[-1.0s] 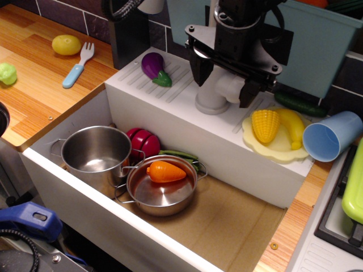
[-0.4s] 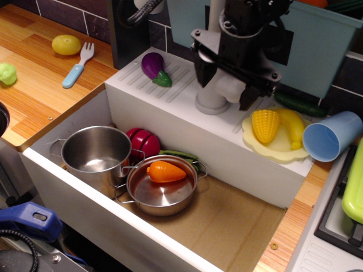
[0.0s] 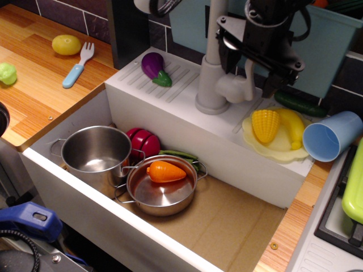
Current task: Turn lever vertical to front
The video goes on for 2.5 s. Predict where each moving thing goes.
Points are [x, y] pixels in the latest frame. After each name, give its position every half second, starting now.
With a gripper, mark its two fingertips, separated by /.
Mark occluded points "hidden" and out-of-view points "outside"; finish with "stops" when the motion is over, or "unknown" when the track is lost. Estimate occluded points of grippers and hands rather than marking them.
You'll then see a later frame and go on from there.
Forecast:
grey faucet lever: [244, 83] [244, 83] [244, 83] [242, 85] [238, 92] hidden
black robot gripper: [226, 73]/[265, 97] [236, 67]/[263, 84] [240, 69]/[254, 77] [236, 76]/[248, 81] [224, 96]/[237, 100] [220, 113]/[233, 116]

